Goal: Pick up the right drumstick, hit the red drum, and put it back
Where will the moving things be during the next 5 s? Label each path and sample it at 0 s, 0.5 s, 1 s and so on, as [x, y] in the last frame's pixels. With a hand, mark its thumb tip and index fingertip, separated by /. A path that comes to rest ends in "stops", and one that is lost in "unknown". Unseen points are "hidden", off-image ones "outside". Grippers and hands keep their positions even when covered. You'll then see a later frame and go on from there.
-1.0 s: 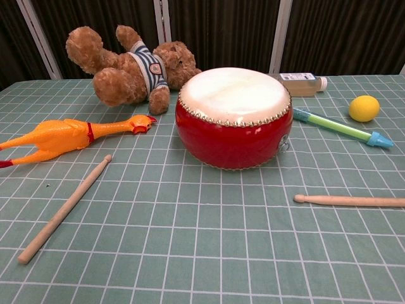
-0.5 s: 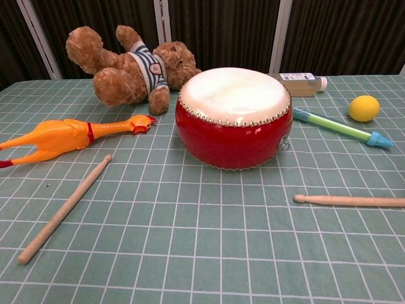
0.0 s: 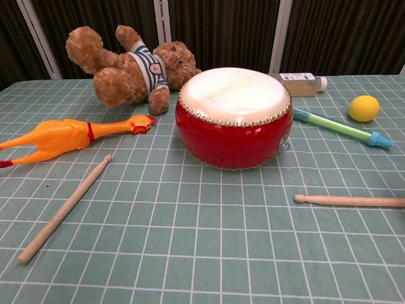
wooden drumstick: [368, 201] [368, 201] [368, 201] [368, 202] [367, 193] [369, 137] [379, 51] [370, 1] [330, 46] [328, 76] [374, 6]
right robot hand: outside [404, 204]/[404, 185] [404, 207]/[400, 191] [404, 209]/[401, 198] [404, 210]/[401, 199] outside outside [392, 29]/[404, 13] [364, 67]/[370, 51] [365, 77]/[363, 62] [369, 18]/[381, 6]

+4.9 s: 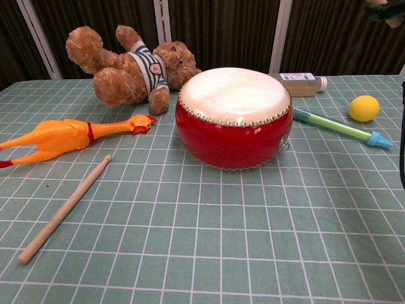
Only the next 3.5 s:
wooden drumstick: [381, 5] [348, 11] [335, 120] [345, 95] [389, 129] [381, 185] [375, 200] [373, 206]
right robot hand: [369, 11]/[381, 0] [371, 47]/[382, 30] [368, 105]/[359, 92] [359, 84]/[360, 66] outside outside outside outside

